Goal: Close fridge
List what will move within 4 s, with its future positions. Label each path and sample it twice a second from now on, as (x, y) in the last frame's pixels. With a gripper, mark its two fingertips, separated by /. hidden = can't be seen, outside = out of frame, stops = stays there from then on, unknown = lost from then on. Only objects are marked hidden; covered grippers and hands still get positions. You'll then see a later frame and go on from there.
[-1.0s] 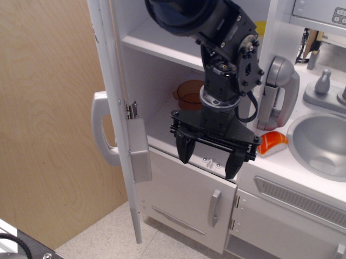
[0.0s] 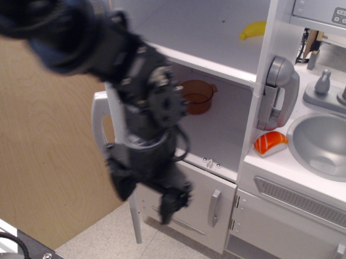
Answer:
white fridge door with gray handle: (119, 112) (119, 112) (119, 112) (123, 110) (146, 101) (169, 95) (187, 86) (188, 83) (189, 83)
black two-finger gripper: (124, 200)/(164, 223) (67, 187)/(104, 207) (18, 160)/(54, 174) (47, 125)/(83, 131) (97, 114)/(131, 120) (127, 95)/(165, 101) (158, 69)/(196, 73) (160, 64)/(197, 67) (148, 73)/(188, 77)

